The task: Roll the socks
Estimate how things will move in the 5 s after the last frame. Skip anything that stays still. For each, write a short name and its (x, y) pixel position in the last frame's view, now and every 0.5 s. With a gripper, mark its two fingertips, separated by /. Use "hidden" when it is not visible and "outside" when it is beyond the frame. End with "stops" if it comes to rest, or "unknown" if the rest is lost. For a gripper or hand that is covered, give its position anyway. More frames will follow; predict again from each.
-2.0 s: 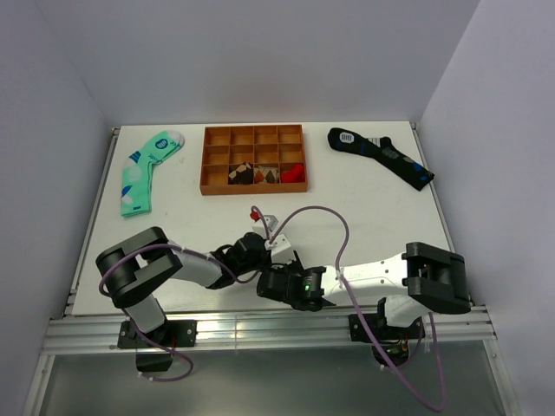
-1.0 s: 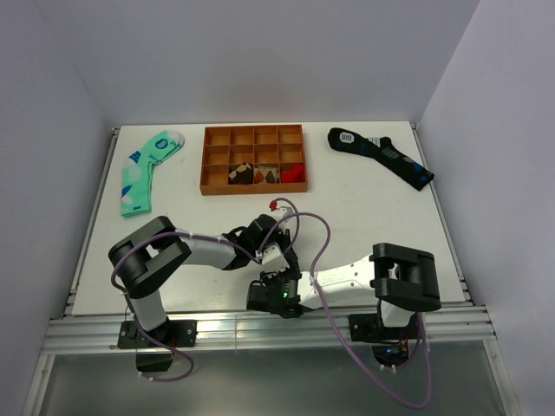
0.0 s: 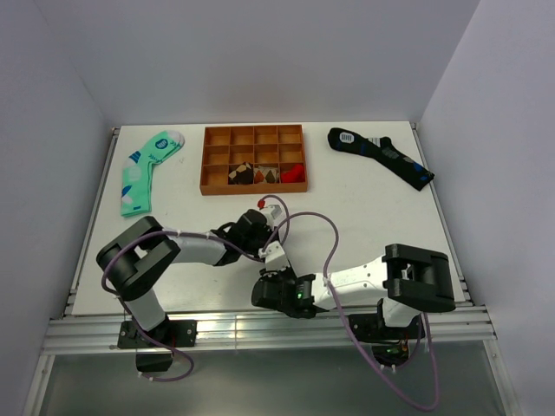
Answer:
dark green rolled sock: hidden hidden (265, 268) (267, 267) (270, 267) hidden hidden hidden (215, 172) stops
robot's left gripper: (286, 259)/(286, 259) (278, 260)/(284, 260) (269, 259)/(277, 258) (245, 237)/(254, 235) (219, 222)/(228, 218) (201, 225)/(211, 221) (178, 228)/(186, 224) (176, 227)/(184, 223) (177, 227)/(186, 223) (180, 227)/(188, 223) (185, 226)/(193, 222)
robot's right gripper: (275, 284)/(284, 279) (266, 286)/(275, 282) (263, 288)/(271, 285) (266, 289)/(274, 286) (259, 243)/(267, 241) (227, 181)/(236, 179) (221, 166)/(229, 164) (221, 172)/(228, 169) (215, 179)/(220, 175) stops

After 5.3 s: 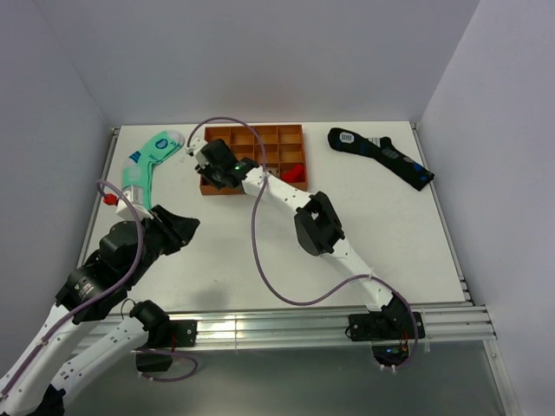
robot's left gripper: (189, 223)/(197, 219) (194, 222)/(202, 218) (196, 220)/(203, 216) (196, 220)/(203, 216) (196, 220)/(204, 216) (198, 220)/(206, 216) (198, 220)/(206, 216) (198, 220)/(206, 216) (199, 221)/(207, 216) (200, 214)/(209, 209) (204, 194)/(211, 188)
robot's right gripper: (215, 182)/(219, 176) (218, 182)/(223, 177) (219, 183)/(224, 178) (220, 184)/(224, 178) (221, 184)/(225, 179) (221, 186)/(227, 178) (221, 185)/(229, 175) (220, 186)/(230, 175) (221, 187)/(231, 176) (221, 181)/(232, 170) (259, 177)/(274, 171)

